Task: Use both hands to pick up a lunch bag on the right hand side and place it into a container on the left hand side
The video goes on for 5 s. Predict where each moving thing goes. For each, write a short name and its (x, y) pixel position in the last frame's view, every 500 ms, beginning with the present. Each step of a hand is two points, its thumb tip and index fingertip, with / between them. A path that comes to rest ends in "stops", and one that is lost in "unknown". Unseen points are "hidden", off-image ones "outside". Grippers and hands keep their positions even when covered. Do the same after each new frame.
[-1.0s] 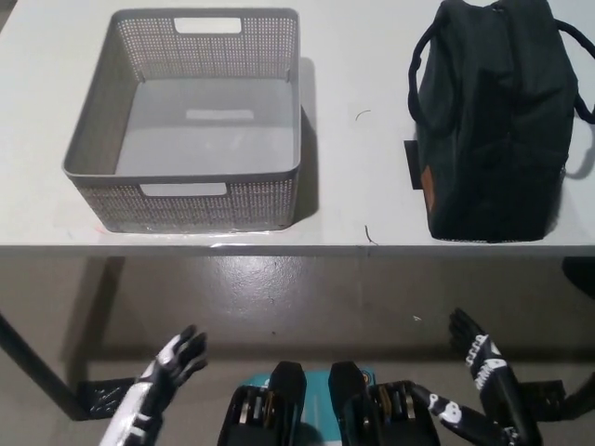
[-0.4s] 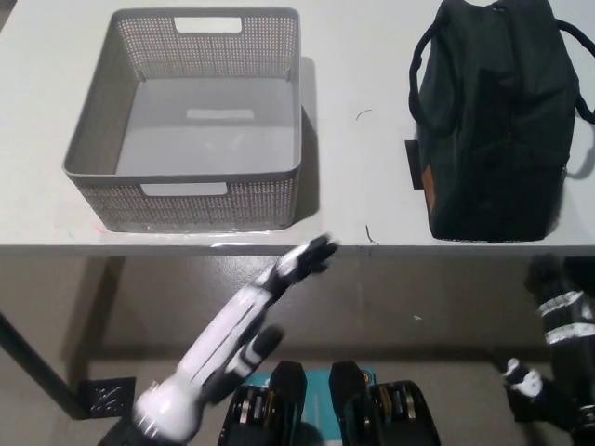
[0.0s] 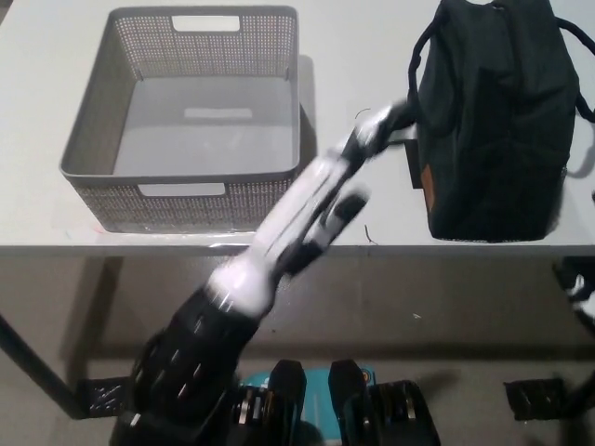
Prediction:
black lunch bag: (497, 116) (497, 116) (497, 116) (497, 116) (490, 114) (471, 110) (439, 104) (460, 111) (483, 138) (463, 115) (434, 53)
left robot hand: (362, 197)/(412, 103) (389, 19)/(416, 0) (337, 0)/(369, 0) (373, 7)/(402, 17) (418, 30)/(431, 47) (414, 60)/(420, 61) (401, 71)/(398, 67) (430, 72)/(423, 69) (447, 98)/(444, 100) (423, 75)/(423, 76) (379, 19)/(387, 19)
right robot hand: (556, 265)/(593, 193) (578, 138)/(593, 79) (572, 98)/(593, 56) (575, 94)/(593, 76) (565, 88)/(579, 73) (535, 95)/(545, 75) (492, 102)/(509, 72) (516, 107)/(538, 70) (522, 167)/(558, 105) (505, 139)/(536, 81) (479, 57)/(507, 20)

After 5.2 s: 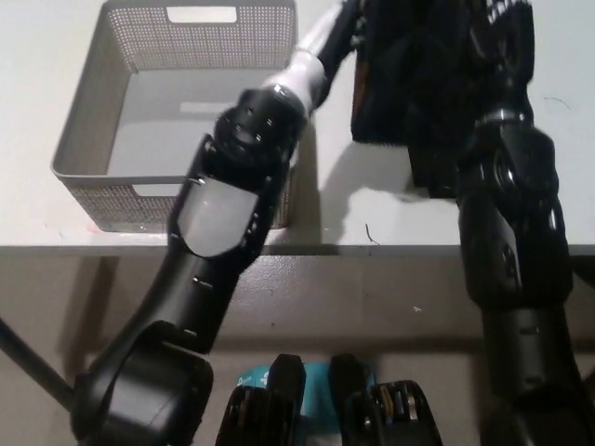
black lunch bag: (424, 33) (369, 2) (205, 14) (163, 34) (191, 56) (205, 85) stops
left robot hand: (364, 0)/(375, 0) (290, 0)/(304, 0) (105, 0)/(130, 0) (67, 0)/(98, 0) (83, 5)/(110, 12) (47, 18)/(72, 41) (13, 57)/(51, 72) (102, 261)/(151, 229) (110, 388)/(168, 341) (134, 431)/(176, 400) (142, 413)/(177, 383)
right robot hand: (470, 30)/(497, 0) (417, 2)/(436, 0) (244, 0)/(260, 0) (197, 5)/(226, 0) (238, 18)/(272, 0) (338, 55)/(376, 0) (433, 107)/(476, 22) (423, 290)/(462, 179) (402, 386)/(420, 305) (381, 425)/(401, 363) (388, 427)/(411, 363)

